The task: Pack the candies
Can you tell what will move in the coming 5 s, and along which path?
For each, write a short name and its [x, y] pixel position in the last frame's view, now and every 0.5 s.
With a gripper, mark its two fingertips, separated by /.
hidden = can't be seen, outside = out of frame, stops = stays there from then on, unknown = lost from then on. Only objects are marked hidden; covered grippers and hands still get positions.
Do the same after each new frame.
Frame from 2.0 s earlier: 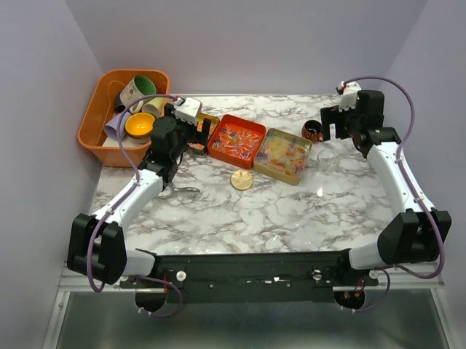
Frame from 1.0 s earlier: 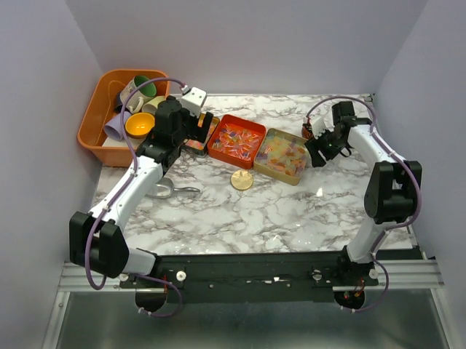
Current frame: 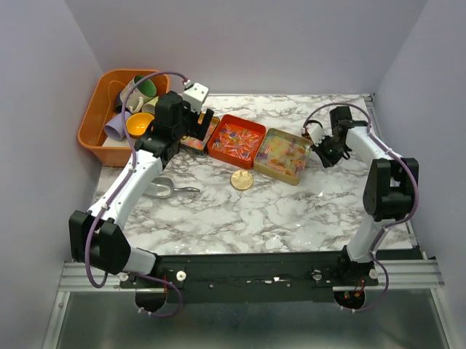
clear glass jar: [327, 160] [307, 179] [267, 211] [256, 219] stops
metal scoop: [166, 188] [166, 188] [166, 188] [166, 188] [166, 188] [166, 188] [166, 188] [167, 186] [177, 180] [206, 186] [213, 182]
robot's left gripper: [182, 112]/[204, 123] [171, 118]/[195, 131] [151, 128]/[178, 136] [139, 141]/[167, 147] [155, 159]/[178, 173] [151, 188]/[157, 208] [153, 189]/[155, 202] [156, 200]/[156, 202] [165, 195]/[165, 195] [196, 201]/[196, 201] [201, 203]/[201, 203]
robot's right gripper: [325, 166]/[325, 166] [307, 162]/[307, 162] [264, 219]/[264, 219] [257, 226]/[257, 226] [251, 215]/[246, 201] [269, 182]/[271, 167] [272, 179]/[276, 166] [272, 180]/[277, 166] [267, 174]/[274, 152] [238, 171]/[236, 150] [236, 183]/[232, 165]

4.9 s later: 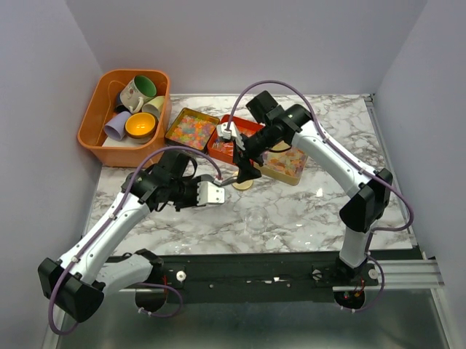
metal scoop: [213, 182] [214, 181] [219, 184] [233, 180] [243, 173] [241, 165] [242, 163] [240, 163] [238, 166] [238, 163] [238, 161]
robot's left gripper: [200, 202]/[200, 202] [203, 202]/[203, 202] [202, 187]/[204, 199] [182, 159]/[199, 170] [210, 170]/[215, 168] [214, 168]/[217, 167] [201, 159]/[205, 157] [213, 168]/[217, 164] [219, 165]/[219, 165] [218, 161]/[218, 161] [218, 160]/[218, 160]
robot's right gripper: [237, 182]/[233, 164] [232, 183]/[229, 173] [232, 179]/[231, 175] [265, 175]/[265, 170] [269, 172]/[270, 168] [262, 163]/[263, 158] [265, 162]/[266, 157] [262, 162]/[263, 157] [263, 170]/[264, 161] [258, 173]/[258, 159] [257, 173]/[258, 161]

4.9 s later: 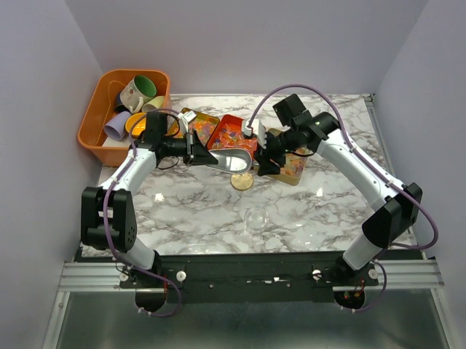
metal scoop: [237, 161] [238, 160] [244, 157] [278, 148] [294, 152] [308, 155] stops
red tin of lollipops: [237, 140] [237, 140] [237, 140] [237, 140] [237, 140] [237, 140] [237, 140] [233, 148] [231, 163] [231, 170] [231, 172]
gold tin of pastel gummies: [282, 156] [282, 156] [282, 156] [282, 156] [282, 156] [282, 156] [282, 156] [281, 160] [282, 170] [282, 175] [282, 177]
round gold lid: [242, 180] [242, 180] [242, 180] [242, 180] [242, 180] [242, 180] [242, 180] [241, 185] [239, 200] [237, 207] [237, 209]
robot's left gripper: [218, 161]/[218, 161] [219, 159]/[219, 159] [219, 159]/[219, 159] [211, 143]/[220, 143] [238, 150]/[248, 153] [248, 151]/[260, 154] [247, 154]/[255, 156] [253, 164]/[253, 164] [254, 178]/[254, 178] [252, 187]/[259, 187] [212, 149]/[230, 150]
robot's right gripper: [258, 174]/[259, 162] [255, 170]/[256, 163] [255, 167]/[255, 163] [295, 158]/[297, 154] [316, 164]/[319, 160] [323, 167]/[327, 164] [324, 168]/[328, 165] [323, 168]/[326, 165] [321, 169]/[324, 166] [323, 173]/[326, 170] [330, 158]/[332, 153]

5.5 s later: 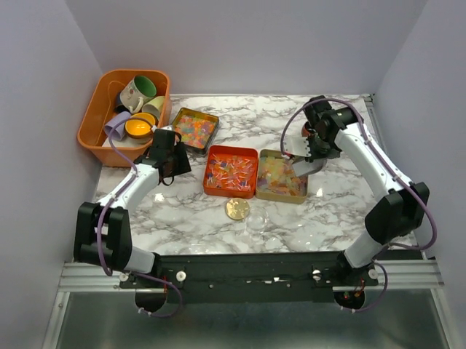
metal scoop: [312, 164] [304, 161] [298, 167] [293, 172] [290, 181] [289, 183] [287, 184] [286, 184] [284, 184] stops
robot's left gripper: [173, 171]/[188, 168] [184, 177]/[198, 173] [190, 177]/[202, 173] [192, 179]/[204, 174] [194, 182]/[205, 178] [196, 182]/[207, 178] [195, 183]/[206, 180] [192, 187]/[204, 185] stops
robot's right gripper: [331, 157]/[330, 152] [322, 146]/[320, 142] [319, 150]/[316, 147] [314, 160]/[312, 156] [319, 176]/[318, 172] [303, 178]/[302, 174] [303, 188]/[303, 184] [302, 190]/[303, 187] [300, 192]/[301, 188] [297, 191]/[298, 188] [296, 193]/[297, 190]

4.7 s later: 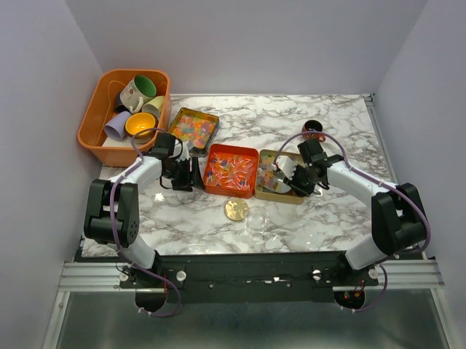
metal scoop: [282, 184] [281, 184] [280, 184] [280, 184] [281, 183] [283, 181] [286, 176] [288, 179] [287, 196] [284, 206] [282, 210]
robot's left gripper: [193, 190]/[205, 187] [193, 189]/[205, 187] [194, 189]/[205, 187] [194, 189]/[206, 187] [193, 191]/[205, 188] [192, 192]/[204, 191] [190, 192]/[202, 191] [188, 181]/[202, 180] [177, 174]/[196, 175] [170, 177]/[190, 178] [168, 173]/[188, 174]
robot's right gripper: [296, 193]/[298, 189] [296, 194]/[297, 190] [292, 194]/[295, 187] [294, 194]/[295, 193] [295, 195]/[296, 192] [297, 193]/[299, 191] [299, 186]/[300, 184] [306, 184]/[306, 181] [306, 202]/[306, 199] stops

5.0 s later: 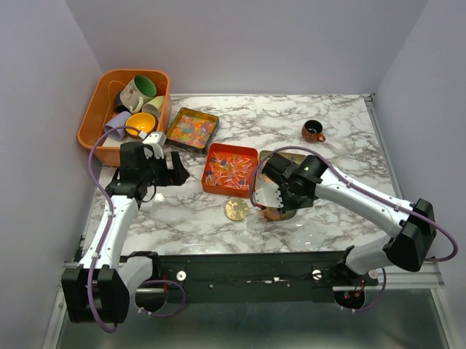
metal scoop: [282, 210] [280, 207] [278, 201] [290, 150] [296, 134] [294, 132] [293, 139] [293, 151] [273, 154] [266, 152] [261, 153]
red tin of lollipops: [230, 170] [230, 170] [230, 170] [230, 170] [231, 170] [243, 172] [259, 173] stops
gold tin of pastel gummies: [281, 177] [281, 177] [281, 177] [281, 177] [282, 177] [295, 176] [311, 175] stops
robot's left gripper: [168, 173]/[188, 174] [167, 173]/[187, 173] [170, 173]/[189, 173] [194, 183]/[195, 183] [201, 172]/[201, 172] [217, 177]/[217, 177] [232, 178]/[232, 178] [209, 154]/[220, 157] [231, 153]/[236, 150] [242, 152]/[243, 151] [245, 154]/[245, 154]
robot's right gripper: [304, 204]/[303, 200] [303, 201]/[303, 198] [301, 196]/[301, 193] [307, 152]/[308, 149] [314, 146]/[316, 143] [311, 145]/[313, 142] [312, 151]/[314, 148] [311, 158]/[312, 155] [292, 154]/[292, 151] [280, 151]/[280, 147] [280, 157]/[280, 151]

